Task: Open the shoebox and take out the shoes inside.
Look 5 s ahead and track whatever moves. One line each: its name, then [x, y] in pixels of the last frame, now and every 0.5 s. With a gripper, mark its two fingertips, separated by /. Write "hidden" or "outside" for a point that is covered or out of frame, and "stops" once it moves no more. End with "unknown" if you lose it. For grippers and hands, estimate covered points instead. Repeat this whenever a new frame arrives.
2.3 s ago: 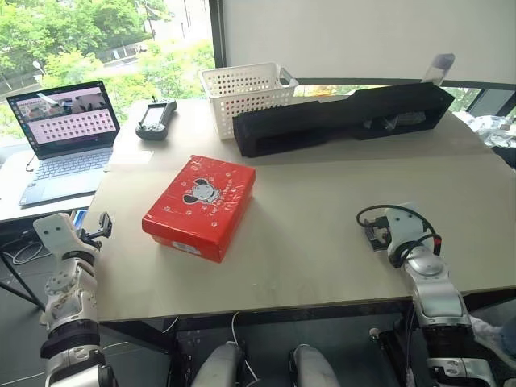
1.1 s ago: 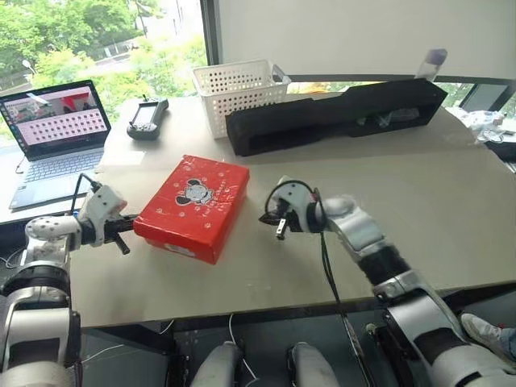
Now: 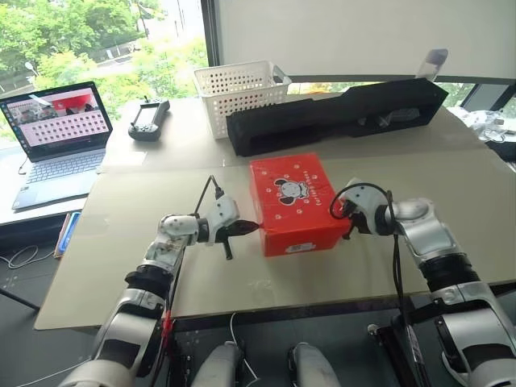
red shoebox with hinged lid: [297, 206] [295, 205] [294, 205] [295, 200] [288, 196] [275, 204] stops
left gripper: [259, 225]/[259, 227] [241, 235]/[241, 238] [218, 246]/[218, 249] [225, 255]/[225, 258] [228, 258]/[228, 261] [228, 258]/[228, 261] [207, 215]/[207, 218] [215, 209]/[215, 212] [219, 212]/[219, 215] [215, 202]/[215, 206] [210, 198]/[210, 202]
right gripper: [332, 216]/[333, 213] [332, 214]/[333, 211] [331, 212]/[331, 209] [330, 193]/[330, 190] [289, 127]/[289, 123] [280, 107]/[282, 103] [284, 166]/[291, 158] [282, 195]/[294, 171] [291, 220]/[305, 199] [289, 219]/[303, 200] [283, 220]/[297, 201]

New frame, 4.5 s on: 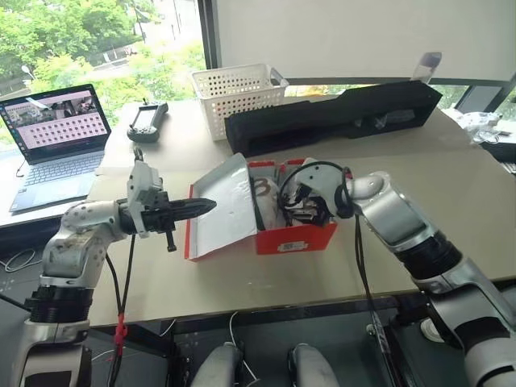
white sneaker with black sole: [306, 202] [301, 202] [306, 202] [306, 201] [305, 201] [305, 201] [307, 200] [308, 195] [311, 173] [344, 162] [371, 178]
right gripper: [289, 219]/[303, 200] [283, 220]/[297, 201] [288, 218]/[301, 197] [297, 207]/[302, 183] [296, 185]/[302, 168] [287, 205]/[298, 187] [289, 206]/[298, 195] [296, 190]/[300, 184] [303, 162]/[305, 158] [340, 154]/[342, 150] [374, 172]/[377, 167]

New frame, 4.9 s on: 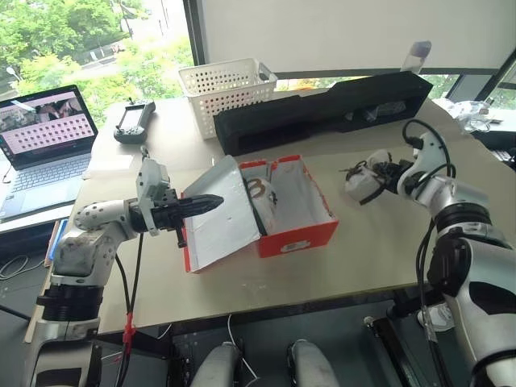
white sneaker with black sole: [369, 177] [379, 186] [389, 196] [386, 199] [386, 199] [386, 199] [384, 200] [379, 201] [379, 204] [383, 202] [386, 201]
white sneaker with black sole: [264, 207] [264, 207] [264, 207] [264, 207] [264, 207] [264, 207] [262, 208] [259, 209] [260, 210] [272, 194] [284, 178]
right gripper: [372, 169]/[375, 165] [384, 180]/[387, 173] [397, 191]/[399, 181] [417, 166]/[432, 150] [349, 179]/[359, 166] [281, 191]/[285, 183] [249, 200]/[252, 193] [248, 202]/[251, 196] [256, 199]/[257, 195] [270, 181]/[272, 177] [285, 163]/[286, 159]

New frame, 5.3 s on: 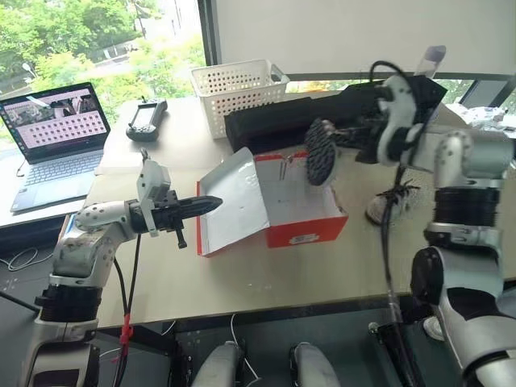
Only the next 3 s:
white sneaker with black sole: [324, 152] [405, 158] [448, 215] [431, 219] [443, 215] [443, 216] [447, 217]
left gripper: [222, 200]/[222, 203] [224, 201]/[224, 204] [227, 202]/[227, 206] [227, 202]/[227, 206] [227, 202]/[227, 206] [203, 196]/[205, 199] [130, 204]/[133, 206]
right gripper: [331, 138]/[332, 133] [409, 145]/[411, 140] [434, 200]/[437, 196] [406, 201]/[411, 193] [410, 184]/[429, 173] [365, 165]/[387, 158] [375, 211]/[394, 202]

